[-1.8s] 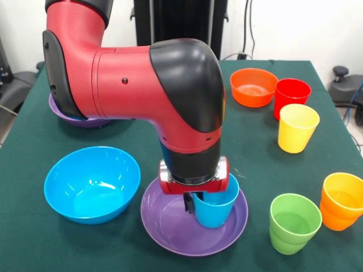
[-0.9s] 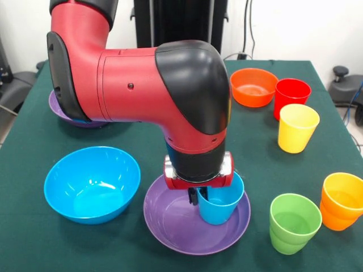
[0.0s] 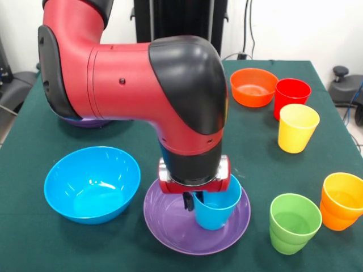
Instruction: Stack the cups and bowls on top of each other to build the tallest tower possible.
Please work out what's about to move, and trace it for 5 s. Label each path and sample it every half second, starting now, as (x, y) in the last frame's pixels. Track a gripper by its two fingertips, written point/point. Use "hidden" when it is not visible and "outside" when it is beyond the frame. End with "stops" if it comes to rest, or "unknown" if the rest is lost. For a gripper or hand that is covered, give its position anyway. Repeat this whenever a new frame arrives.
blue cup: (217, 200) (226, 187) (229, 182) (224, 188) (219, 189) (212, 191) (201, 194) (203, 193) (202, 192) (202, 191) (204, 188)
gripper: (197, 210)/(197, 210) (208, 190)/(208, 190) (206, 193)/(206, 193) (200, 199)/(200, 199) (197, 200)/(197, 200) (191, 201)/(191, 201) (180, 205)/(180, 205) (181, 206)/(181, 206) (185, 202)/(185, 202) (182, 202)/(182, 202) (186, 197)/(186, 197)

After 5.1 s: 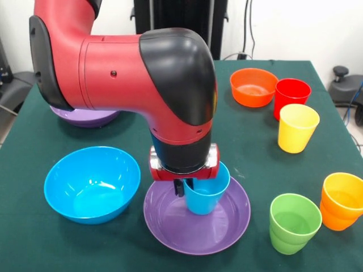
blue cup: (205, 186) (206, 188) (205, 189) (204, 191) (204, 191) (206, 192) (211, 192) (213, 192) (211, 197) (214, 199) (213, 200)
gripper: (187, 196)/(187, 196) (189, 197)/(189, 197) (188, 198)/(188, 198) (187, 201)/(187, 201) (187, 201)/(187, 201) (188, 201)/(188, 201) (192, 203)/(192, 203) (193, 202)/(193, 202) (191, 206)/(191, 206) (195, 211)/(195, 211) (193, 211)/(193, 211)

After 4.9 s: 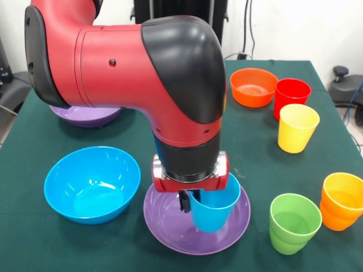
gripper: (194, 211)/(194, 211) (192, 213)/(192, 213) (192, 213)/(192, 213) (193, 215)/(189, 215) (203, 215)/(179, 215) (203, 214)/(179, 215) (201, 202)/(174, 203) (201, 177)/(172, 178) (202, 175)/(172, 175) (189, 183)/(158, 183) (179, 176)/(148, 175)

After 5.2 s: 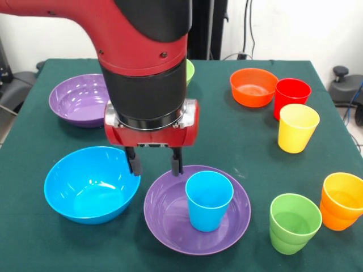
blue bowl: (92, 185) (92, 185) (92, 185) (92, 185) (92, 185) (92, 185) (92, 185) (92, 185) (92, 185) (90, 187) (83, 194)
gripper: (173, 176)/(143, 175) (144, 182)/(115, 181) (137, 188)/(111, 191) (143, 190)/(117, 194) (148, 187)/(123, 192) (152, 172)/(128, 179) (145, 164)/(120, 172) (145, 155)/(122, 164) (143, 144)/(121, 152) (133, 166)/(111, 174) (140, 181)/(117, 189)

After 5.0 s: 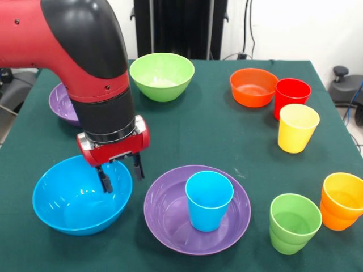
blue bowl: (82, 195) (82, 195) (82, 195) (82, 195) (82, 195) (86, 187) (83, 184) (68, 197) (62, 198) (64, 192) (78, 178)
gripper: (139, 181)/(117, 189) (141, 180)/(118, 189) (145, 174)/(122, 183) (141, 169)/(119, 177) (131, 169)/(109, 177) (133, 172)/(113, 180) (134, 175)/(115, 184) (111, 184)/(108, 185) (107, 185)/(105, 186) (106, 182)/(105, 182) (123, 165)/(123, 165)

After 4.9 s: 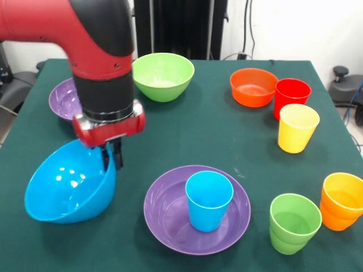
blue bowl: (71, 182) (102, 159) (122, 134) (135, 115) (164, 97) (191, 93) (221, 106) (254, 131) (261, 147) (244, 164) (251, 172)
gripper: (116, 171)/(116, 171) (151, 141)/(151, 141) (169, 122)/(169, 122) (175, 102)/(175, 102) (206, 88)/(206, 88) (240, 87)/(240, 87) (262, 102)/(262, 102) (301, 133)/(301, 133) (300, 147)/(300, 147) (286, 166)/(286, 166) (295, 176)/(295, 176)

